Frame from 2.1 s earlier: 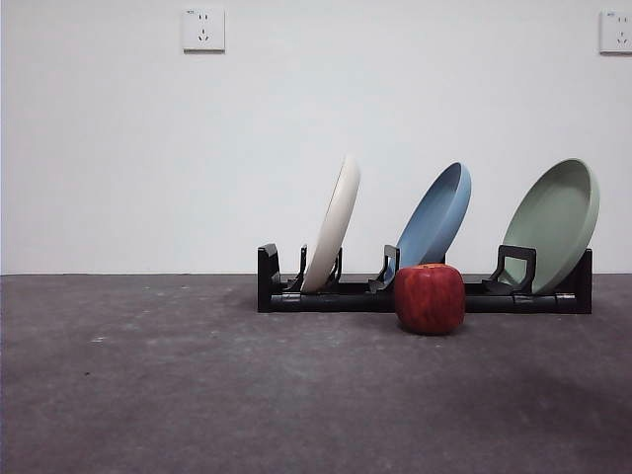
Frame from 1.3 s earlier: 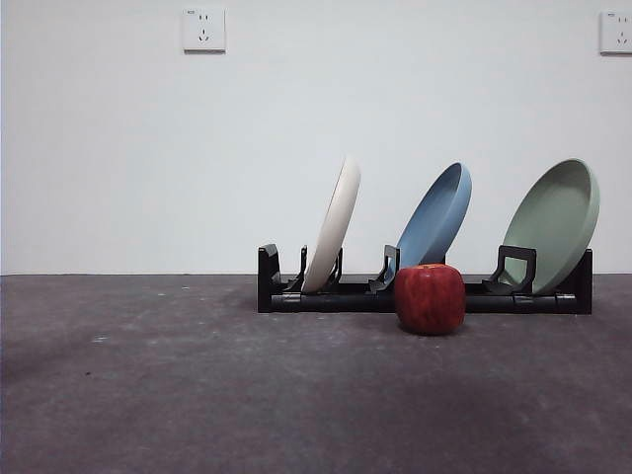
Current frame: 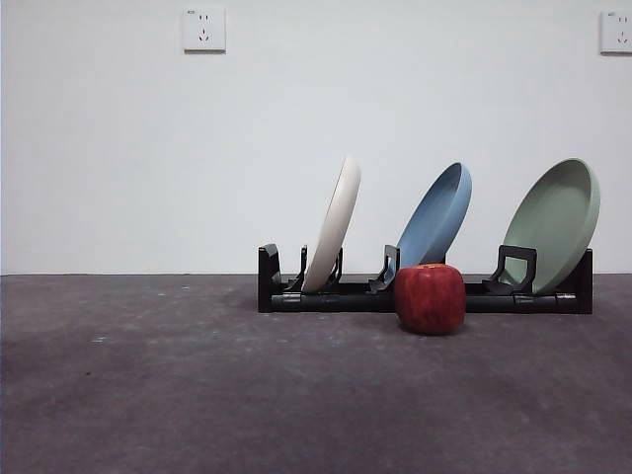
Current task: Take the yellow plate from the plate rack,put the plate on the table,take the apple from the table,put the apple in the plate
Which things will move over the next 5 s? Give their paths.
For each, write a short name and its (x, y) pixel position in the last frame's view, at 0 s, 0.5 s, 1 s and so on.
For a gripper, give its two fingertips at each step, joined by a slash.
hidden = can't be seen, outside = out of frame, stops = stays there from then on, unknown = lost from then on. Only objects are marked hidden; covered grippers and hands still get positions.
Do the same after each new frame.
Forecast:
pale cream plate: (331, 224) (331, 224) (331, 224) (331, 224) (331, 222) (312, 145) (281, 162) (252, 270) (274, 342) (280, 354) (280, 354)
left gripper: outside (122, 8)/(176, 2) (268, 106)/(323, 79) (325, 187)/(372, 169) (343, 184)/(364, 182) (326, 89)/(339, 92) (305, 124)/(325, 111) (289, 274)/(322, 236) (325, 394)/(371, 376) (337, 197)/(382, 191) outside
right gripper: outside outside outside outside outside outside outside outside outside (549, 30)/(629, 107) (480, 129)/(558, 175)

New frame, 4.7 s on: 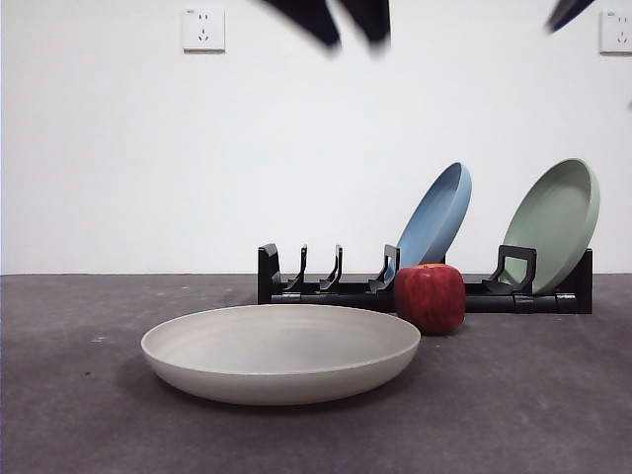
red apple: (430, 298) (430, 298) (430, 298) (431, 298) (412, 244) (320, 291) (309, 313) stops
right gripper: (549, 30)/(629, 107) (436, 192)/(513, 218) (390, 279)/(463, 283) (395, 296)/(456, 297) (380, 244)/(436, 245) (280, 294)/(352, 291) (268, 317)/(344, 312) (298, 198)/(391, 220) (496, 55)/(583, 140) outside outside

